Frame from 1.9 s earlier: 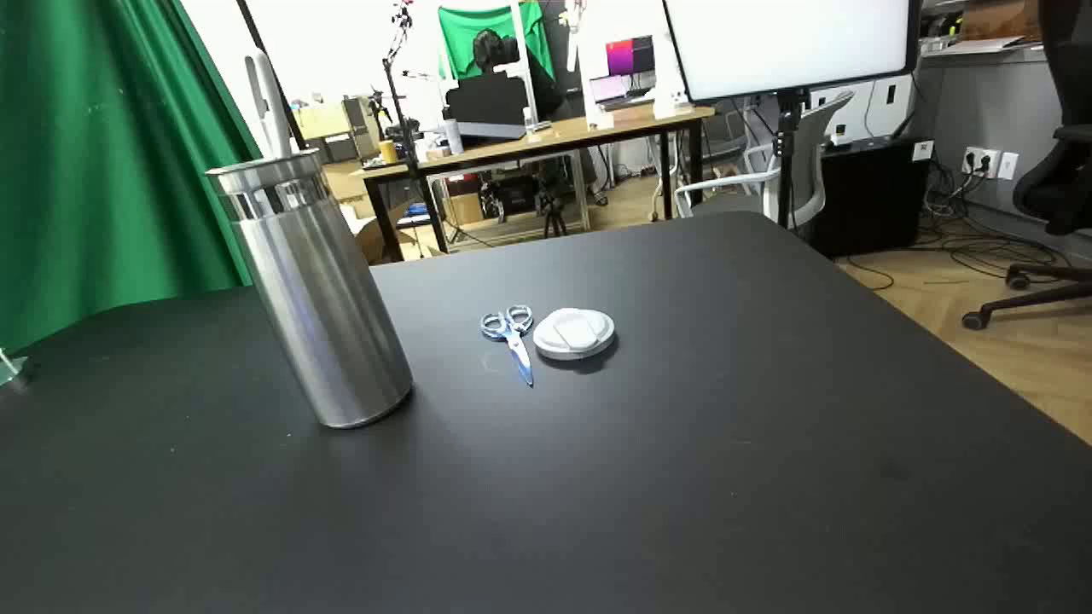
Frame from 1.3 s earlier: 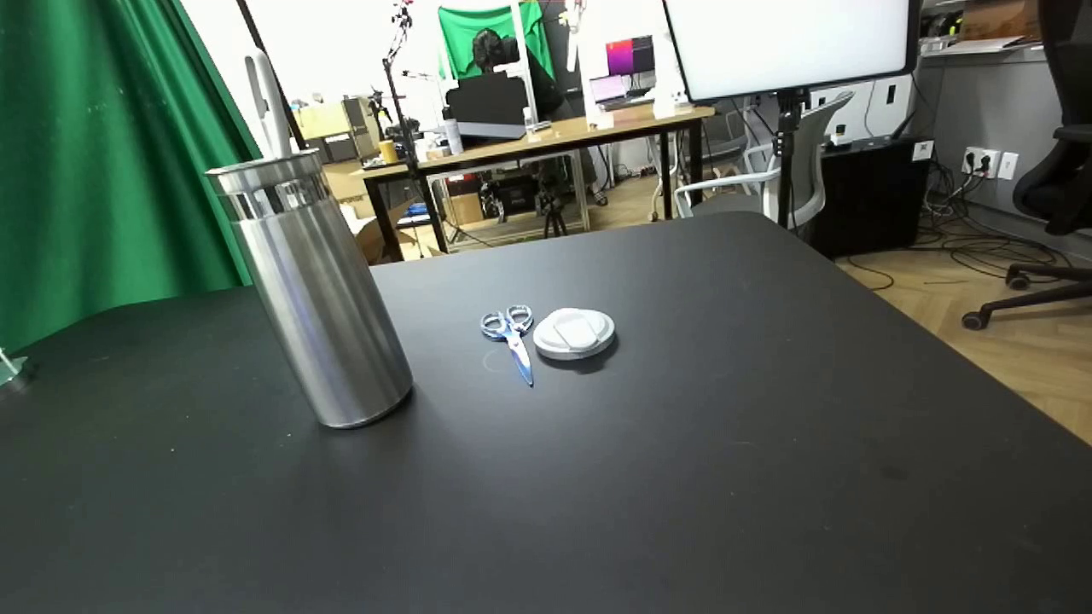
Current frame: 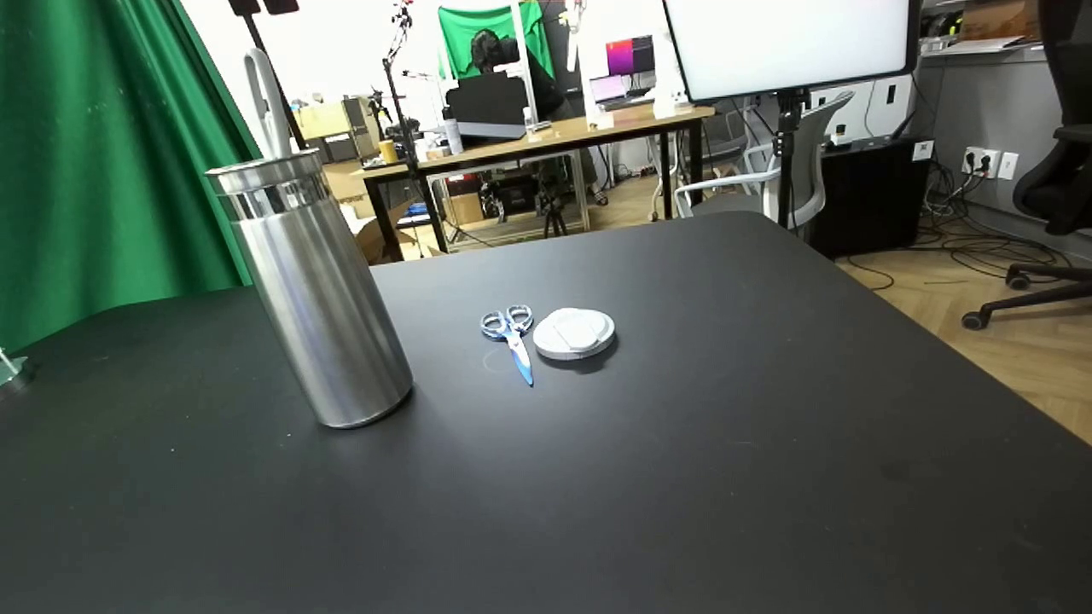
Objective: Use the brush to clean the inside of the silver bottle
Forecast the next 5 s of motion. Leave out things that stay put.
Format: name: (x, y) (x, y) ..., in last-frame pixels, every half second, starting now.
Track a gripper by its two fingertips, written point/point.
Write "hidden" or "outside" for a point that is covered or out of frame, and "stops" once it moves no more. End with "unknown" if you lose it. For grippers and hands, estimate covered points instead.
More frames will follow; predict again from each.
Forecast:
white bottle brush: (307, 225) (307, 225) (284, 227) (267, 227) (264, 227) (264, 227) (266, 227) (278, 226) (304, 225) stops
gripper: (292, 13)/(256, 14) (307, 65)/(307, 58) (257, 73)/(301, 66) (202, 73)/(267, 69) (201, 74)/(266, 70) (200, 74)/(266, 70) (211, 75)/(274, 74) (208, 70)/(280, 78) (197, 69)/(278, 76) (192, 80)/(276, 86) (201, 78)/(284, 83)

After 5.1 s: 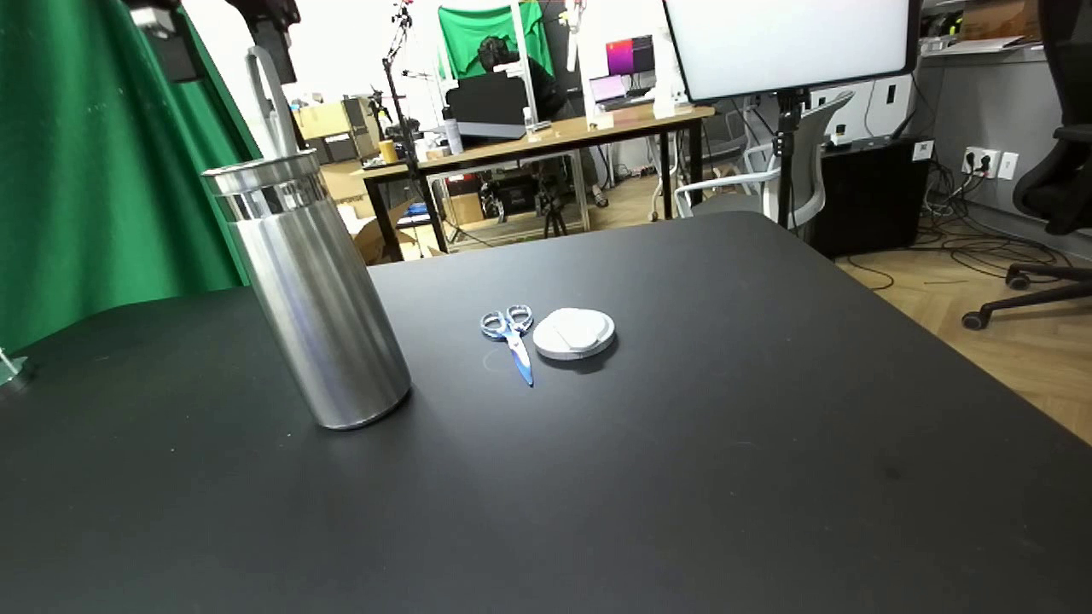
white bottle brush: (304, 225) (304, 225) (301, 224) (285, 180) (272, 147) (276, 172) (291, 231) (286, 209) (264, 134) (260, 139) (270, 206)
gripper: (203, 79)/(285, 83) (240, 105)/(286, 103) (264, 102)/(275, 101) (236, 45)/(248, 46) outside (212, 9)/(224, 11) (256, 118)/(266, 119) (248, 89)/(258, 90) outside outside (223, 102)/(233, 103)

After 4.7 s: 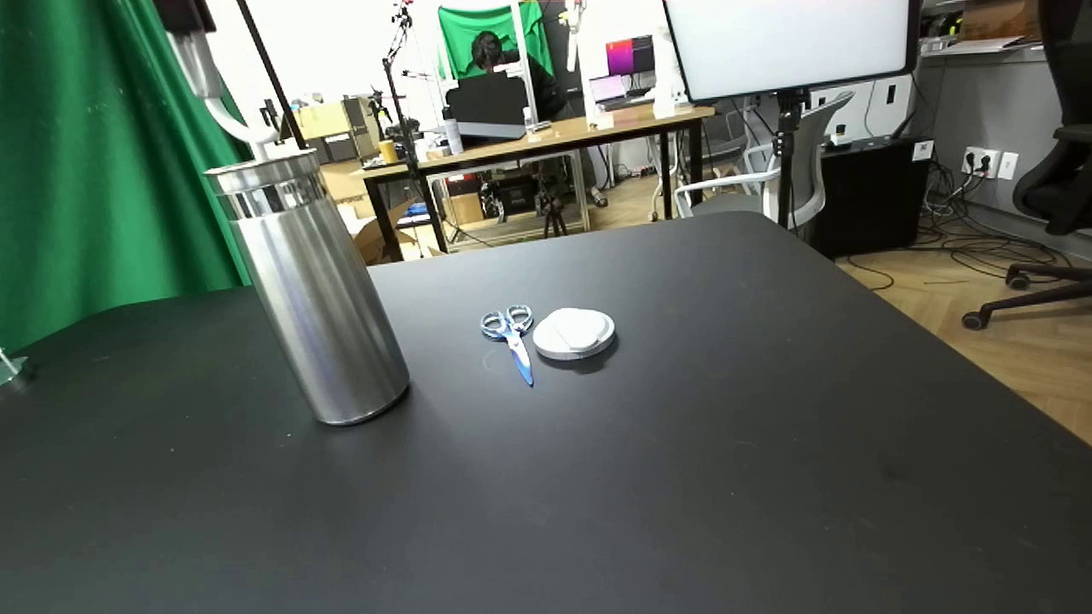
white bottle brush: (266, 169) (274, 239) (253, 183) (245, 175) (246, 206) (249, 245) (223, 172) (211, 131) (221, 175) (226, 210) (221, 197)
silver bottle: (312, 288) (290, 299) (288, 300) (282, 303) (273, 306) (265, 310) (257, 309) (253, 308) (262, 305) stops
gripper: (194, 29)/(204, 31) (239, 125)/(248, 126) (204, 62)/(214, 65) outside (177, 46)/(188, 51) (215, 122)/(225, 124) (161, 28)/(173, 33) outside (148, 20)/(158, 24) (158, 128)/(166, 130) (148, 124)/(156, 126)

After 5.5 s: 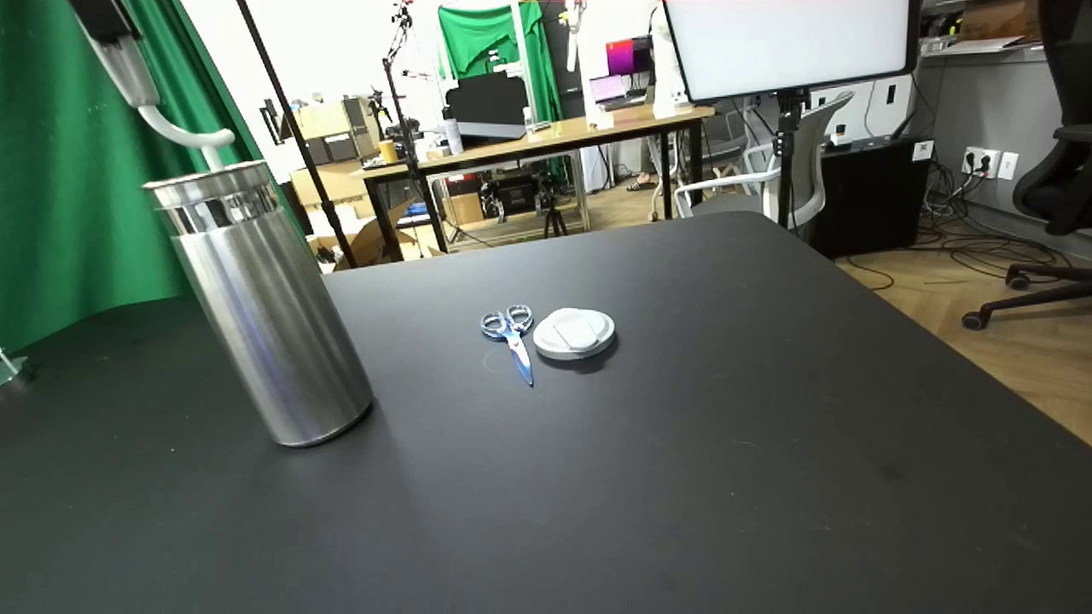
white bottle brush: (215, 182) (222, 194) (230, 236) (236, 249) (237, 243) (240, 208) (246, 215) (250, 237) (245, 209) (237, 173) (238, 178)
silver bottle: (263, 305) (270, 302) (269, 302) (268, 304) (268, 303) (270, 296) (276, 288) (276, 288) (276, 288) (280, 286) (285, 283)
gripper: (120, 32)/(128, 35) (112, 30)/(122, 34) (160, 110)/(169, 112) (178, 128)/(186, 130) (186, 123)/(194, 124) (180, 69)/(187, 70) (190, 105)/(197, 105) (208, 137)/(214, 136) (203, 114)/(210, 114) (160, 26)/(167, 27) (153, 24)/(161, 26)

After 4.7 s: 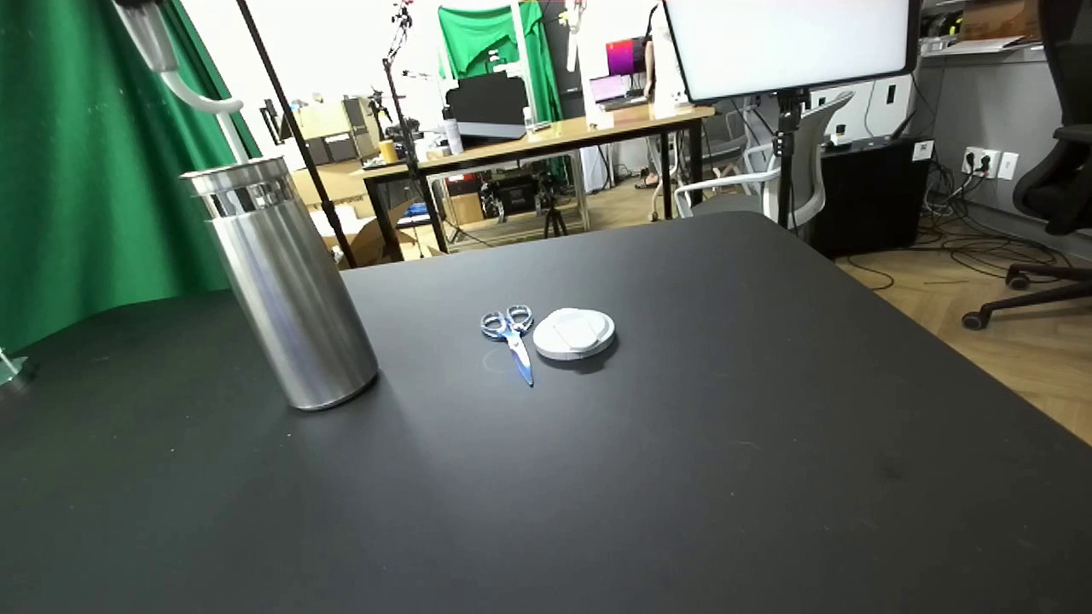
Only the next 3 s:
white bottle brush: (230, 147) (245, 206) (251, 237) (252, 226) (251, 200) (250, 232) (241, 235)
gripper: outside/(152, 1) (177, 79)/(185, 80) (211, 129)/(218, 130) (214, 113)/(221, 113) (200, 74)/(207, 75) (208, 124)/(215, 124) (208, 126)/(225, 126)

